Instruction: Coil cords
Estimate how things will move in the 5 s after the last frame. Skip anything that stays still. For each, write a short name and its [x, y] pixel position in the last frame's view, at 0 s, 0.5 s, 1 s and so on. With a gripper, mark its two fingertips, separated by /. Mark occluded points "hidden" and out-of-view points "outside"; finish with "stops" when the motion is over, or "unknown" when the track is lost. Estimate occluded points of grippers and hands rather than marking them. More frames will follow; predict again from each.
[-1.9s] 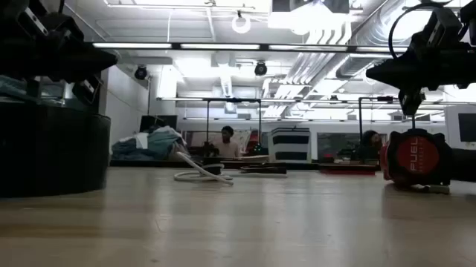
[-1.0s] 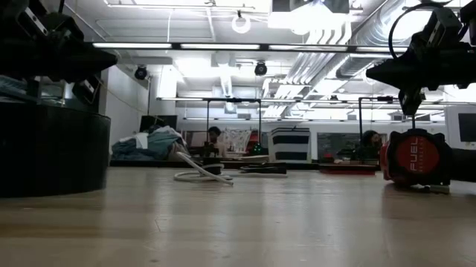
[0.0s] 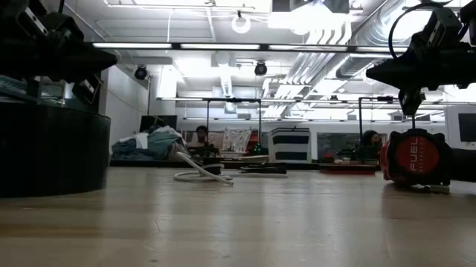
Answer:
black spool: [213, 171] [213, 171] [213, 171] [213, 171] [213, 171] [213, 171] [213, 171] [213, 171] [213, 171] [215, 136] [219, 80]
white cord: [217, 173] [217, 173] [217, 173] [217, 173] [217, 173] [217, 173] [217, 173] [217, 173] [217, 173] [218, 154] [219, 121]
robot's left gripper: [117, 63]/[117, 63] [117, 63]/[117, 63] [117, 63]/[117, 63] [126, 35]/[126, 35] [176, 27]/[176, 27] [214, 48]/[214, 48] [197, 114]/[203, 106] [200, 155]/[215, 140] [208, 165]/[224, 149] [217, 157]/[218, 155] [222, 74]/[222, 74]
robot's right gripper: [366, 75]/[366, 75] [366, 75]/[366, 75] [366, 75]/[366, 75] [366, 75]/[366, 75] [366, 75]/[366, 75] [371, 23]/[371, 23] [332, 44]/[333, 48] [333, 64]/[337, 73] [332, 63]/[337, 72] [332, 64]/[336, 73] [310, 27]/[310, 40]

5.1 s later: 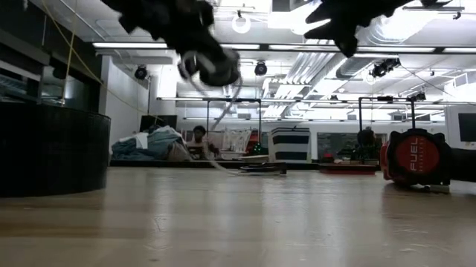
black spool: [219, 68] [213, 7] [221, 21] [221, 24] hidden hidden hidden [219, 7] [192, 30] hidden hidden
white cord: [219, 115] [228, 78] [234, 82] [236, 83] [237, 81] [237, 78] [237, 75] [253, 68] [242, 46] [254, 52] [241, 52]
robot's left gripper: [219, 48]/[219, 48] outside outside [217, 2]/[217, 2] outside outside outside outside [192, 6]/[192, 6] outside outside
robot's right gripper: [303, 25]/[303, 37] [268, 5]/[265, 18] [257, 21]/[255, 35] [253, 28]/[252, 40] [250, 29]/[251, 41] [252, 4]/[252, 4] [237, 6]/[237, 6] outside outside outside outside

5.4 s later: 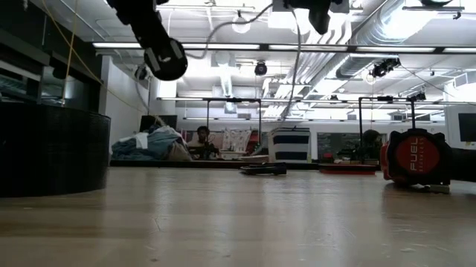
black spool: [166, 59] [193, 136] [218, 166] [222, 169] [222, 169] [223, 169] [229, 162] [233, 157] stops
white cord: [231, 52] [267, 138] [284, 167] [286, 168] [286, 168] [287, 168] [284, 159] [288, 145] [296, 149] [297, 156] [297, 156]
robot's left gripper: [168, 44]/[168, 44] [175, 82]/[175, 81] [174, 105]/[175, 97] [176, 140]/[164, 144] [174, 177]/[156, 181] [169, 187]/[167, 187] [176, 127]/[175, 127] [207, 96]/[207, 96] [244, 115]/[244, 115] [239, 124]/[239, 124] [238, 128]/[238, 128]
robot's right gripper: [286, 4]/[286, 4] [347, 50]/[347, 52] [365, 65]/[364, 75] [394, 99]/[389, 108] [370, 95]/[371, 107] [364, 90]/[366, 103] [298, 42]/[298, 57] [281, 90]/[286, 107] [320, 61]/[323, 74] [325, 58]/[329, 71] [325, 59]/[329, 71]

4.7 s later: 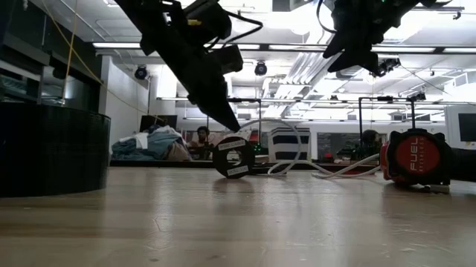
black spool: [234, 157] [234, 157] [229, 162] [226, 169] [229, 169] [237, 159] [283, 131] [418, 159] [467, 147] hidden hidden
white cord: [297, 156] [297, 156] [295, 167] [290, 171] stops
robot's left gripper: [237, 129]/[237, 129] [237, 129]/[238, 128] [231, 132]/[233, 129] [219, 121]/[220, 116] [206, 150]/[213, 141] [214, 154]/[221, 143] [214, 168]/[222, 157] [211, 167]/[218, 155] [191, 140]/[191, 127] [200, 79]/[197, 63] [203, 62]/[200, 43]
robot's right gripper: [325, 59]/[329, 71] [325, 59]/[329, 71] [325, 59]/[329, 71] [321, 91]/[326, 106] [321, 80]/[324, 97] [323, 80]/[327, 97] [322, 82]/[326, 98] [359, 85]/[360, 102] [436, 29]/[449, 72] outside outside

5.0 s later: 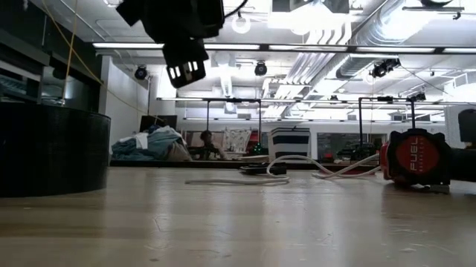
black spool: hidden hidden hidden hidden hidden [259, 110] [239, 139] [233, 151] [234, 154] [229, 155] [218, 156]
robot's left gripper: [203, 62]/[200, 43] [219, 72]/[216, 46] [205, 122]/[204, 92] [226, 100]/[227, 73] [212, 51]/[212, 38] [184, 80]/[183, 70] [154, 95]/[151, 83] [183, 85]/[183, 74] [182, 88]/[183, 78] [179, 92]/[180, 82] [176, 94]/[177, 85]
robot's right gripper: outside outside outside outside [391, 77]/[391, 77] [263, 94]/[263, 94] [240, 134]/[240, 134] [239, 134]/[239, 134] [232, 130]/[231, 131] [226, 125]/[226, 127] [230, 94]/[231, 99]

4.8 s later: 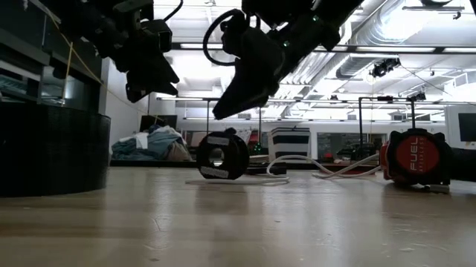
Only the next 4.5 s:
black spool: [222, 156] [211, 156] [216, 156] [224, 156] [225, 156] [219, 156] [218, 157] [219, 157] [229, 157] [243, 158]
white cord: [290, 171] [290, 171] [290, 171] [290, 171] [290, 170] [293, 165] [293, 154] [290, 162] [289, 171] [289, 171]
robot's left gripper: [177, 94]/[178, 84] [164, 116]/[162, 108] [149, 133]/[147, 126] [146, 133]/[144, 125] [146, 133]/[144, 125] [154, 129]/[150, 122] [178, 119]/[175, 115] [183, 119]/[180, 117] [181, 130]/[179, 127] [166, 140]/[164, 137]
robot's right gripper: [217, 112]/[218, 115] [279, 112]/[275, 116] [272, 173]/[268, 174] [270, 177]/[266, 176] [269, 186]/[265, 185] [298, 169]/[298, 169] [272, 120]/[272, 120] [268, 105]/[268, 105] [277, 97]/[277, 97] [218, 133]/[221, 141]

